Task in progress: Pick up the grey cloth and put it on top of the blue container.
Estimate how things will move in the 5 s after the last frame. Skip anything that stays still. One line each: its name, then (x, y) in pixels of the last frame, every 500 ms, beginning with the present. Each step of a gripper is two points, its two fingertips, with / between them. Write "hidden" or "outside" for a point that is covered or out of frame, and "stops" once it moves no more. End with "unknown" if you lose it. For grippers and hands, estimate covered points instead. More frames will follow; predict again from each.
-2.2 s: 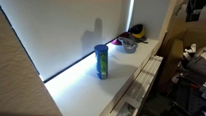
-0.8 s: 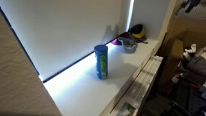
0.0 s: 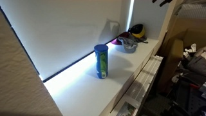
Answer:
gripper: (160, 6)/(153, 3) (156, 17)/(149, 15) (151, 26)/(143, 24) (144, 31)/(136, 28) (144, 33)/(136, 30) (156, 26)/(149, 22) (153, 27)/(146, 24) (149, 30)/(142, 27) (148, 36)/(140, 34) (145, 36)/(138, 33) (142, 35)/(136, 31)

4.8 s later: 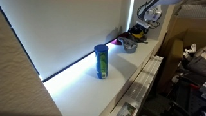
grey cloth: (138, 39) (138, 39) (138, 39) (138, 39) (138, 39) (138, 39) (138, 39) (137, 38) (136, 35) stops
maroon cap: (122, 38) (122, 38) (122, 38) (122, 38) (122, 38) (122, 39) (122, 39) (122, 38) (124, 34) (126, 33) (127, 35)
gripper: (142, 35)/(136, 31) (142, 36)/(136, 32) (140, 39)/(135, 34) (137, 39)/(132, 34) (136, 40)/(131, 36) (137, 42)/(131, 39) (134, 41)/(131, 39) (133, 38)/(133, 38) (133, 28)/(132, 28) (135, 24)/(134, 24) (136, 25)/(133, 24)

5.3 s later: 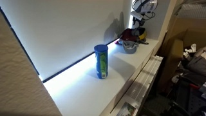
grey cloth: (136, 36) (136, 36) (136, 36) (136, 35) (136, 34) (136, 33) (133, 26) (132, 19) (133, 17) (134, 18) (130, 17)
black and yellow cap: (140, 33) (140, 33) (140, 33) (140, 33) (141, 33) (141, 33) (140, 34) (139, 36) (140, 36) (142, 36) (141, 37)
gripper: (139, 27)/(134, 25) (141, 31)/(136, 27) (140, 33)/(134, 29) (139, 33)/(135, 30) (137, 32)/(136, 31) (137, 22)/(137, 22) (134, 3)/(134, 3) outside outside outside outside

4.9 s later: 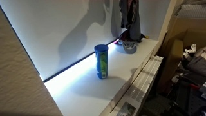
grey cloth: (131, 17) (127, 16) (127, 17) (127, 18) (121, 20) (120, 23) (122, 27) (124, 31) (126, 32) (113, 31) (104, 31)

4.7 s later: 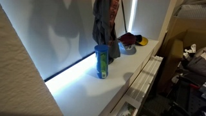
grey cloth: (107, 30) (103, 32) (99, 34) (97, 36) (98, 39) (99, 40) (99, 37) (102, 35) (106, 36) (104, 38) (102, 38)

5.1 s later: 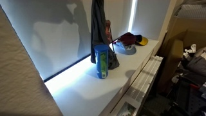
grey cloth: (102, 38) (102, 35) (105, 34) (103, 35) (98, 39) (91, 39) (88, 37) (98, 37) (100, 37) (97, 36) (91, 32)

